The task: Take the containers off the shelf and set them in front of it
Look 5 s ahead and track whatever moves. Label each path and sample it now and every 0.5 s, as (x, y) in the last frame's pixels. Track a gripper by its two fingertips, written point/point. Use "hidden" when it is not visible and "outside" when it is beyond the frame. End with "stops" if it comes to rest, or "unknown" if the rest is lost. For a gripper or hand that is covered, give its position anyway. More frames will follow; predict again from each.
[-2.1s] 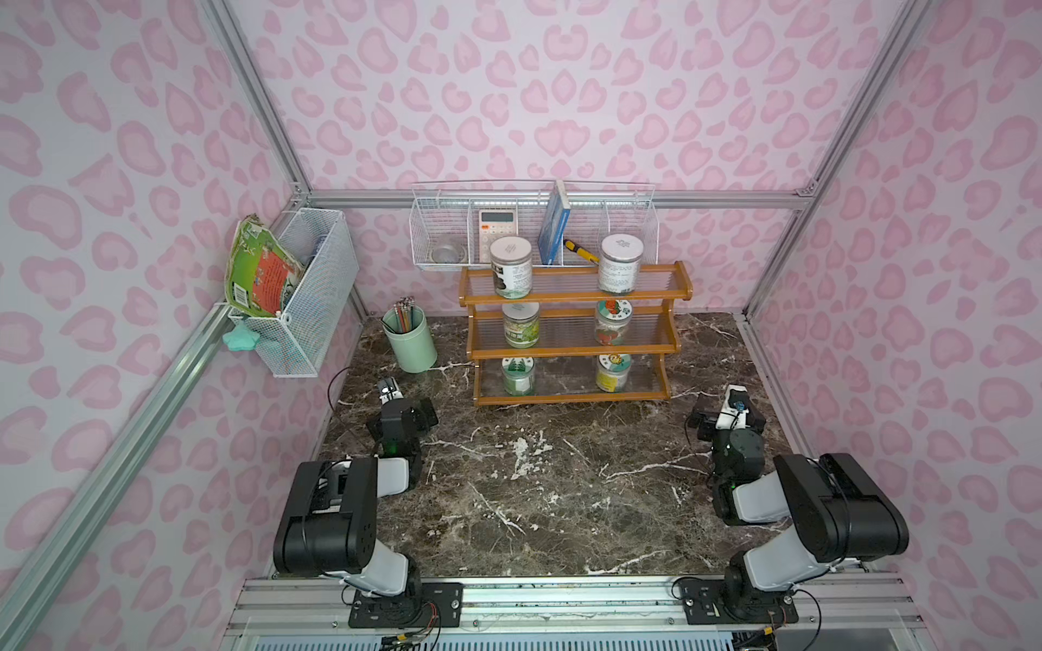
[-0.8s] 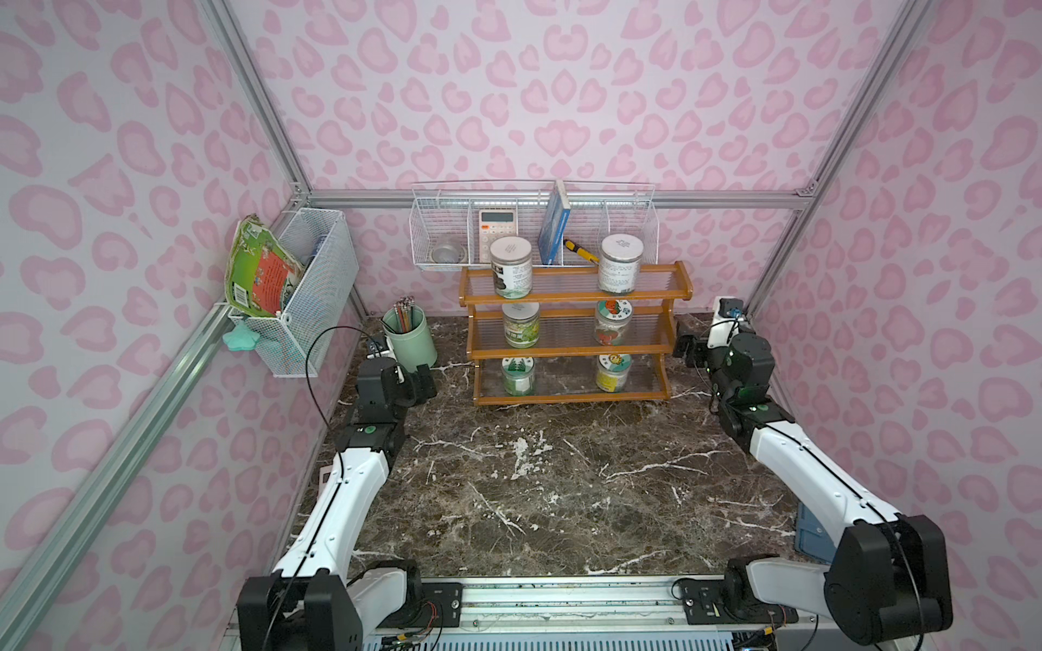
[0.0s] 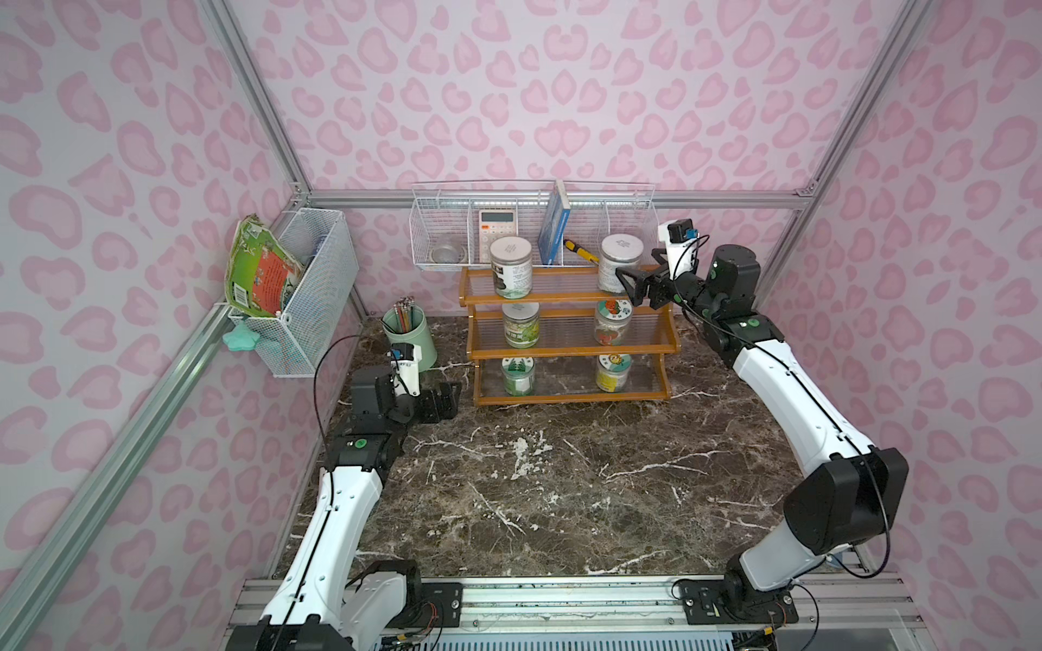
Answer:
white can: (619, 264) (619, 264) (618, 262) (621, 267) (625, 288) (629, 350) (638, 400) (644, 413) (649, 412) stops
robot's right gripper: (617, 270)/(652, 252) (611, 261)/(647, 245) (603, 251)/(634, 238) (605, 256)/(634, 244) (608, 278)/(638, 262) (615, 345)/(647, 326) (622, 402)/(654, 389) (625, 403)/(659, 396) (636, 399)/(670, 398) (631, 399)/(665, 400) (634, 402)/(674, 406)

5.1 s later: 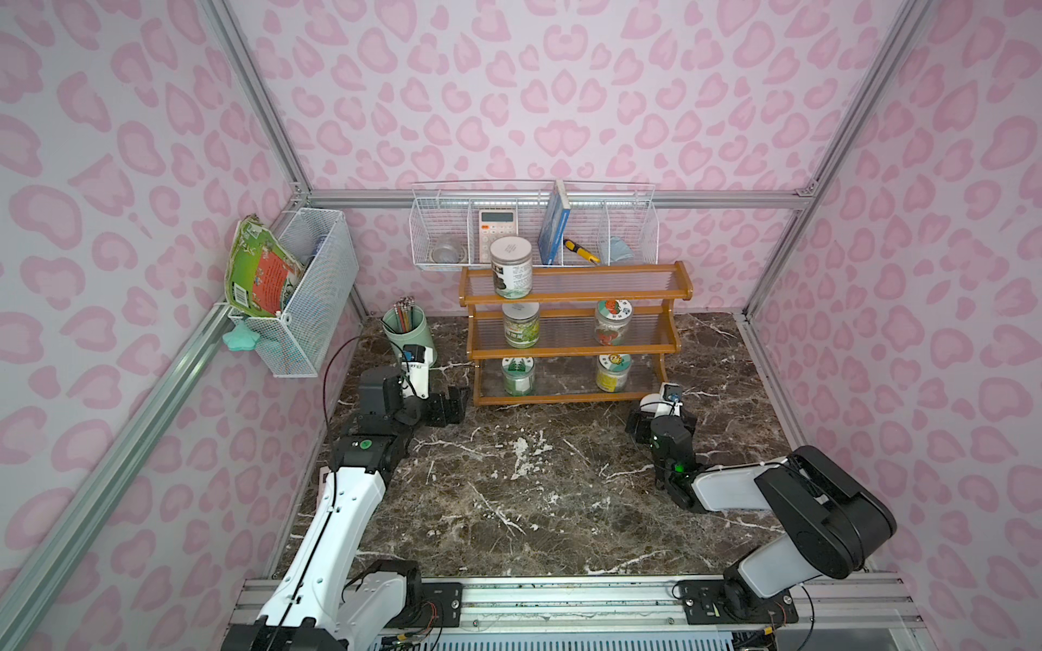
white can with dark label: (511, 267) (511, 267) (511, 267) (511, 267) (512, 267) (514, 267) (518, 266) (527, 284) (543, 316) (568, 367) (581, 399)
robot's left gripper: (432, 388)/(470, 390) (438, 387)/(475, 390) (461, 315)/(496, 330) (483, 264)/(519, 279) (489, 257)/(526, 270) (498, 254)/(534, 268) (504, 254)/(534, 266) (501, 249)/(533, 264) (531, 302)/(561, 323) (558, 361)/(585, 383) (573, 387)/(598, 408)
robot's right gripper: (635, 402)/(676, 407) (643, 391)/(685, 398) (644, 392)/(687, 392) (646, 391)/(690, 388) (645, 391)/(688, 388) (642, 388)/(685, 385) (642, 387)/(685, 384) (656, 377)/(700, 376) (666, 374)/(708, 369) (660, 383)/(696, 372) (668, 389)/(703, 379)

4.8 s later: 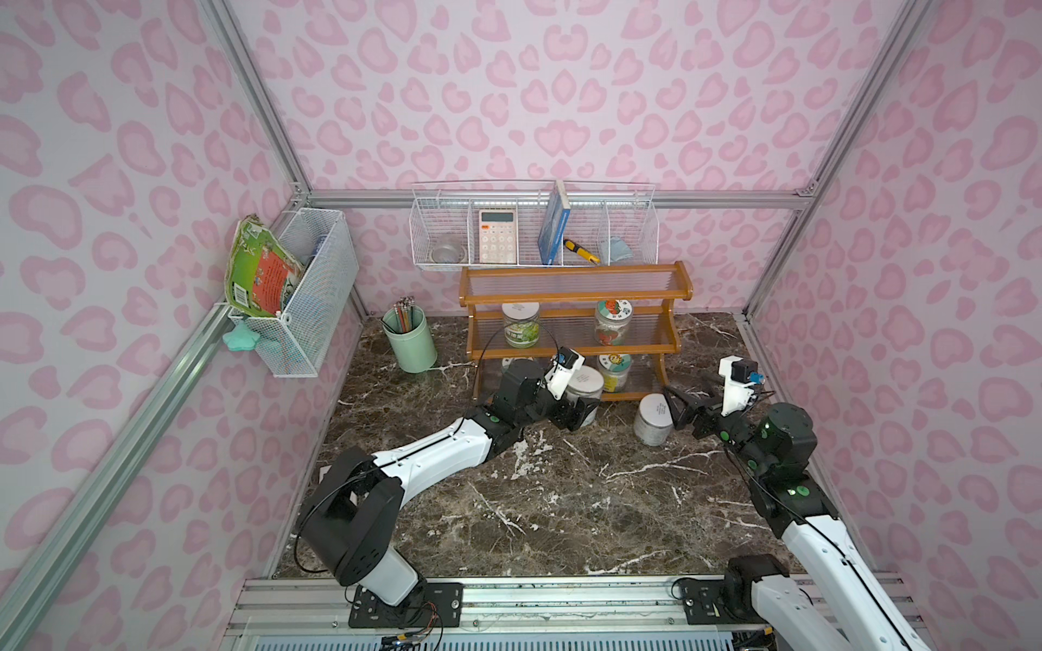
robot's left gripper: (571, 380)/(598, 402) (568, 394)/(594, 413) (568, 391)/(595, 409) (569, 391)/(595, 409) (568, 392)/(596, 410) (565, 386)/(597, 406) (561, 372)/(597, 395) (525, 359)/(566, 374) (494, 347)/(534, 357) (503, 335)/(541, 347) (504, 322)/(542, 333)

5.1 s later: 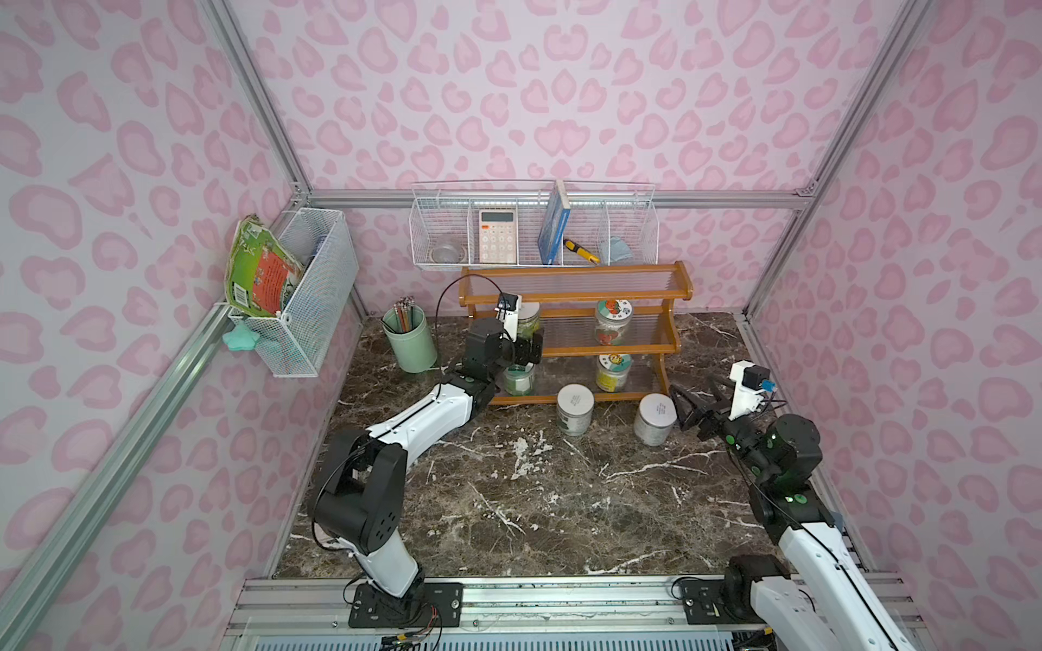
can with green label: (521, 324) (524, 324) (526, 324) (527, 325) (524, 338) (517, 368) (507, 398) (494, 413) stops
robot's left gripper: (504, 320)/(543, 330) (505, 312)/(543, 322) (505, 304)/(543, 312) (508, 303)/(544, 311) (509, 314)/(545, 324) (503, 345)/(542, 357) (485, 389)/(523, 399) (475, 404)/(512, 409) stops
robot's right gripper: (672, 387)/(706, 376) (671, 387)/(705, 377) (670, 386)/(704, 377) (671, 384)/(705, 374) (673, 385)/(708, 374) (673, 390)/(705, 379) (662, 395)/(693, 382) (658, 396)/(689, 382) stops

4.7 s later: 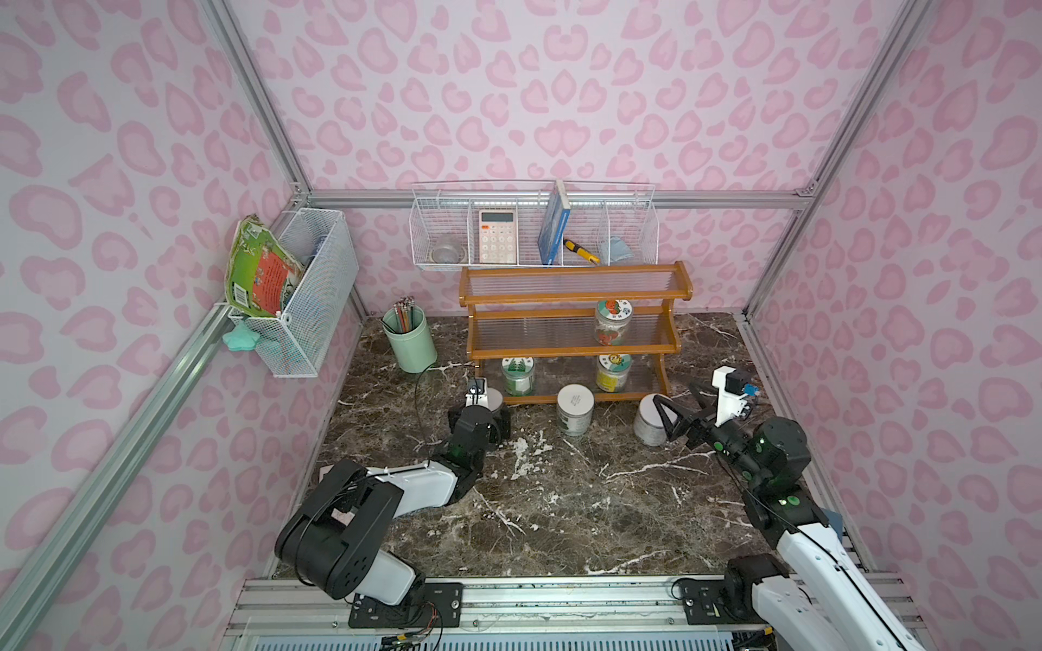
clear jar with red-patterned lid: (612, 321) (612, 321) (612, 321) (612, 321) (612, 321) (612, 321) (612, 321) (613, 320) (613, 321) (617, 347) (627, 389)
robot's left gripper: (469, 404)/(504, 405) (467, 405)/(508, 406) (459, 377)/(503, 377) (457, 373)/(502, 377) (456, 399)/(499, 401) (455, 409)/(498, 409) stops
robot's right gripper: (655, 397)/(687, 383) (652, 398)/(683, 384) (646, 381)/(678, 367) (622, 367)/(655, 352) (611, 340)/(645, 327) (603, 328)/(637, 315) (599, 320)/(633, 308) (593, 315)/(626, 304) (593, 314)/(622, 304) (596, 337)/(626, 326) (609, 387)/(642, 371)

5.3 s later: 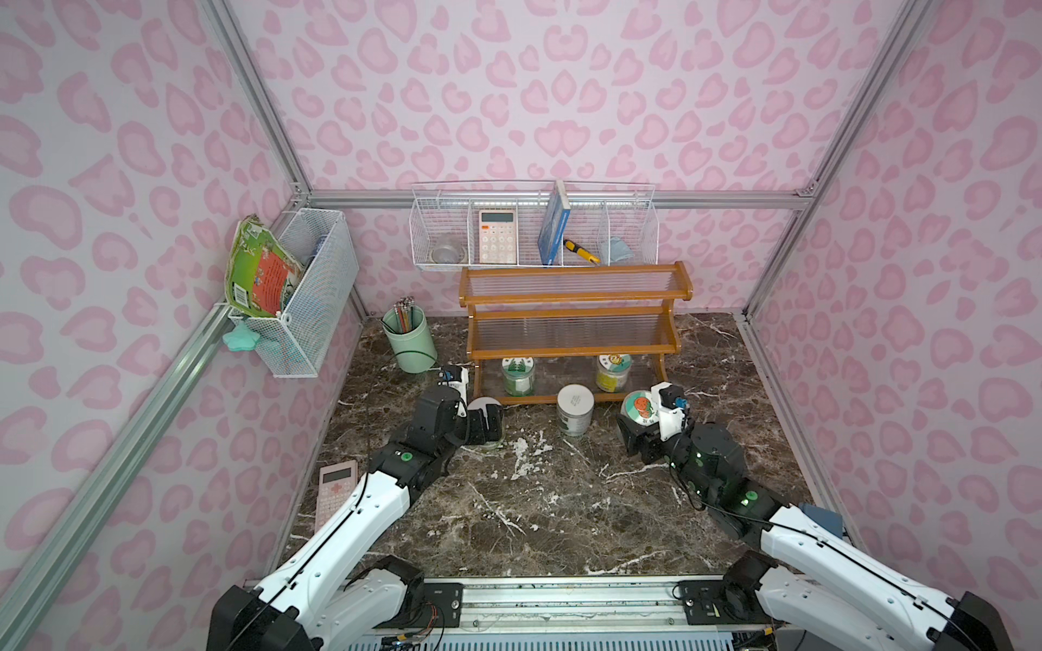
clear jar with red-patterned lid: (640, 418) (654, 444) (668, 456) (669, 460) (669, 465) stops
robot's right gripper: (618, 414)/(652, 400) (632, 440)/(667, 433) (648, 448)/(684, 447) (652, 453)/(687, 457) (651, 457)/(687, 464) (644, 457)/(687, 464) (649, 444)/(692, 454) (647, 409)/(692, 414) (613, 375)/(650, 369) (601, 379)/(636, 372) (600, 375)/(636, 369)

